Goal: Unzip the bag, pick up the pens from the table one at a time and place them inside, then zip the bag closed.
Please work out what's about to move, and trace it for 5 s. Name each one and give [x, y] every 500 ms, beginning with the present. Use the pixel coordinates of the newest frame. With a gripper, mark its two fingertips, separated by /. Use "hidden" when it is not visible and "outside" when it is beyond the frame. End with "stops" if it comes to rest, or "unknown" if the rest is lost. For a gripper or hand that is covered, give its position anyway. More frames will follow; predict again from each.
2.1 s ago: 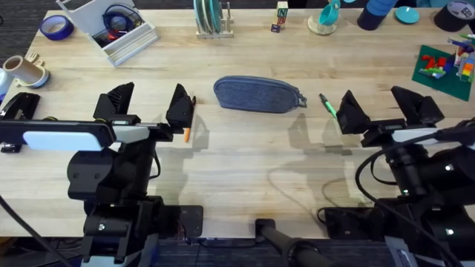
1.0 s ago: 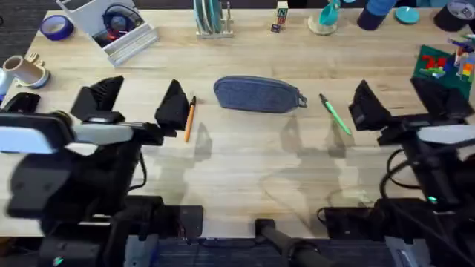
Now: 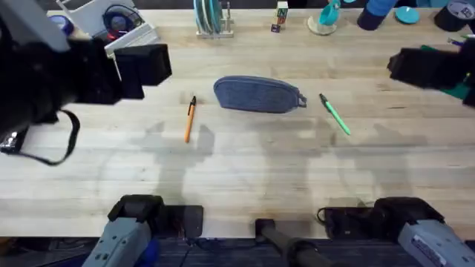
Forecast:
robot's left gripper: [97, 52]/[154, 53] [124, 54]/[172, 54] [134, 44]/[179, 48] [142, 16]/[179, 35] [169, 16]/[188, 43] [186, 38]/[196, 63] [202, 52]/[208, 77] [221, 68]/[224, 90] [225, 77]/[225, 78] stops
robot's right gripper: [396, 60]/[449, 62] [370, 64]/[416, 68] [370, 63]/[415, 67] [370, 63]/[415, 67] [370, 63]/[415, 67] [370, 63]/[415, 67] [370, 63]/[415, 67] [370, 63]/[415, 67] [370, 64]/[415, 68] [369, 66]/[415, 70] [360, 75]/[403, 66]

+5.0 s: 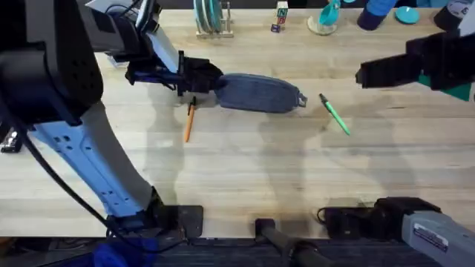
robot's right gripper: [360, 75]/[403, 66] [333, 86]/[357, 64] [317, 92]/[329, 73] [318, 93]/[324, 77] [310, 97]/[314, 82] [304, 103]/[307, 89] [300, 104]/[302, 90] [299, 104]/[301, 93] [300, 99]/[300, 98] stops

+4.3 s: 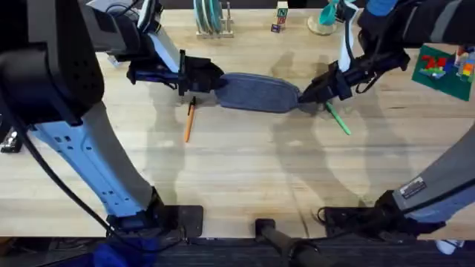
robot's left gripper: [227, 78]/[227, 78] [227, 78]/[227, 78] [227, 77]/[227, 77] [229, 78]/[229, 78] [229, 78]/[229, 78] [229, 78]/[229, 78] [229, 78]/[229, 78] [229, 78]/[229, 78] [229, 78]/[229, 78] [231, 70]/[232, 87] [224, 65]/[227, 89]
robot's right gripper: [300, 98]/[300, 98] [301, 96]/[301, 96] [302, 93]/[302, 93] [295, 86]/[295, 86] [282, 78]/[282, 78] [259, 74]/[259, 74] [241, 71]/[241, 71] [231, 75]/[231, 75] [227, 80]/[227, 80] [223, 85]/[227, 79] [217, 94]/[229, 74]

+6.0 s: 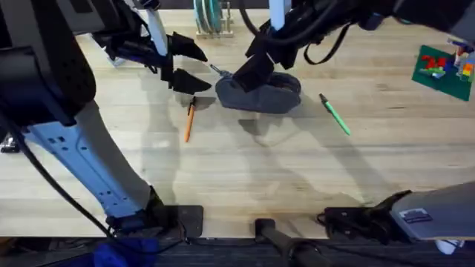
robot's left gripper: [207, 60]/[211, 82] [185, 30]/[197, 56] outside/[199, 29] [161, 26]/[197, 51] [166, 33]/[202, 59] stops
robot's right gripper: [231, 80]/[246, 54] [238, 71]/[258, 44] [255, 57]/[281, 25] [297, 75]/[327, 54] [304, 84]/[328, 58] [319, 70]/[319, 70] [319, 70]/[319, 70] [309, 72]/[309, 72] [300, 75]/[300, 75] [294, 81]/[294, 81] [286, 85]/[286, 85]

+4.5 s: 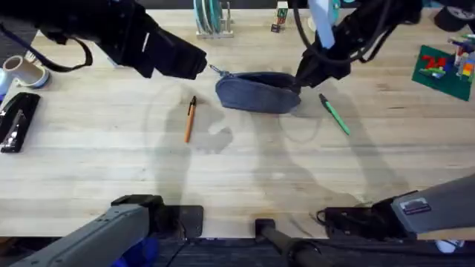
robot's left gripper: [166, 34]/[202, 59] [166, 34]/[202, 59] [166, 34]/[202, 59] [166, 34]/[202, 59] [166, 34]/[202, 59] [166, 34]/[202, 59] [166, 34]/[202, 59] [166, 34]/[202, 59] [166, 34]/[202, 59] [165, 40]/[203, 58] [146, 62]/[189, 70]
robot's right gripper: [294, 81]/[294, 81] [286, 85]/[286, 85] [280, 90]/[280, 90] [280, 90]/[280, 90] [278, 102]/[280, 79] [278, 102]/[280, 78] [278, 93]/[284, 68] [288, 80]/[299, 50] [304, 65]/[324, 34] [333, 90]/[367, 56] [360, 112]/[406, 87]

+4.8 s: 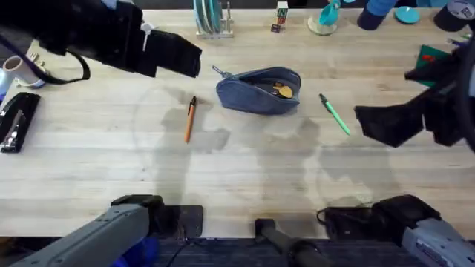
green pen: [335, 114] [335, 114] [335, 114] [335, 114] [335, 114] [335, 114] [335, 114] [335, 114] [335, 113] [334, 112] [343, 105]
robot's left gripper: [152, 57]/[194, 67] [135, 63]/[181, 73] [134, 66]/[180, 77] stops
robot's right gripper: [359, 104]/[405, 75] [360, 111]/[407, 88] [361, 111]/[408, 88] [357, 118]/[401, 99] [336, 113]/[373, 98] [335, 113]/[367, 99] [326, 114]/[353, 100] [322, 118]/[346, 103] [331, 109]/[333, 108] [332, 108]/[332, 108] [342, 103]/[342, 103]

